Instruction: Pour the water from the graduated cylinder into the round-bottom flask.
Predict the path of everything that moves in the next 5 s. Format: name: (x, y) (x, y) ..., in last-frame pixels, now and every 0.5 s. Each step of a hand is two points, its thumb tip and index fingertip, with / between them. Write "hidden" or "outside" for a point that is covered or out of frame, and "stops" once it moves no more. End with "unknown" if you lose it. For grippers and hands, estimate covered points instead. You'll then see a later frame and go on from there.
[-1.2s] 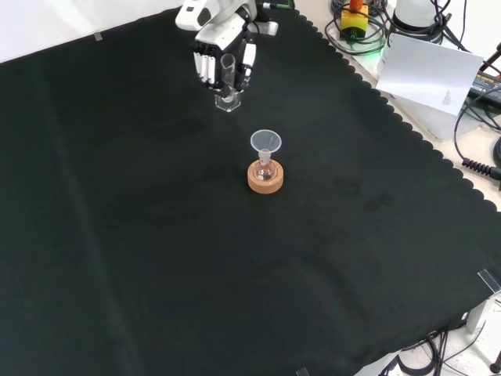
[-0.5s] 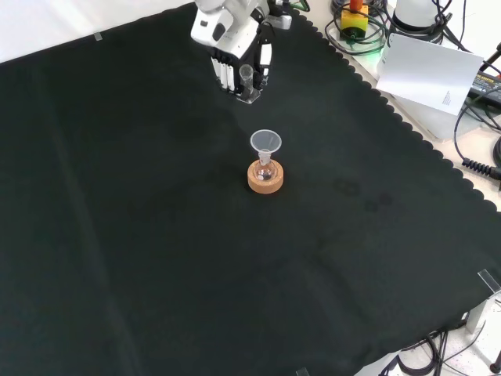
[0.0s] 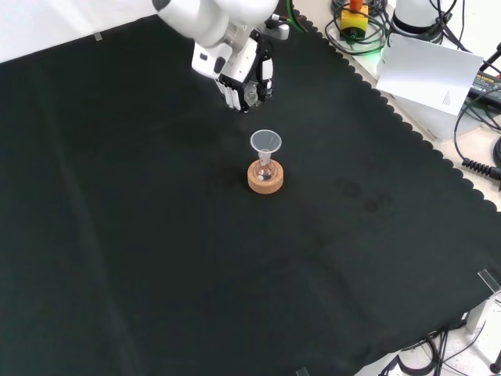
clear graduated cylinder: (251, 92) (256, 96) (259, 97) (261, 98) (264, 99) (267, 100) (269, 100) (270, 101) (270, 101) stops
five-fingered robot hand: (265, 96)/(245, 107) (270, 96)/(250, 112) (273, 96)/(254, 114) (276, 96)/(256, 115) (278, 96)/(259, 116) (281, 96)/(261, 117) (283, 95)/(263, 117) (284, 95)/(265, 118) (284, 94)/(264, 117) (282, 92)/(263, 114) (280, 91)/(261, 113)

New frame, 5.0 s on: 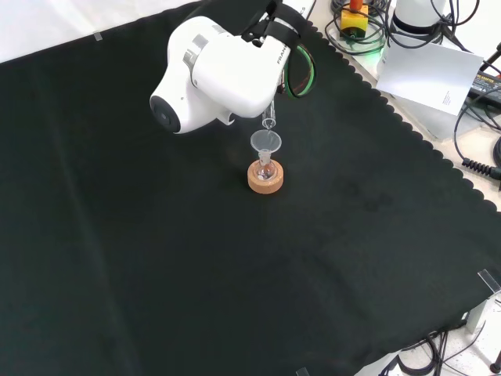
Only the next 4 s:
clear graduated cylinder: (267, 99) (267, 98) (267, 98) (266, 98) (265, 98) (266, 102) (262, 99) (256, 95) (251, 90)
five-fingered robot hand: (280, 91)/(261, 113) (280, 90)/(261, 113) (279, 89)/(261, 112) (279, 89)/(261, 112) (278, 89)/(260, 112) (279, 94)/(261, 116) (276, 93)/(257, 114) (271, 91)/(251, 110) (266, 90)/(246, 106)

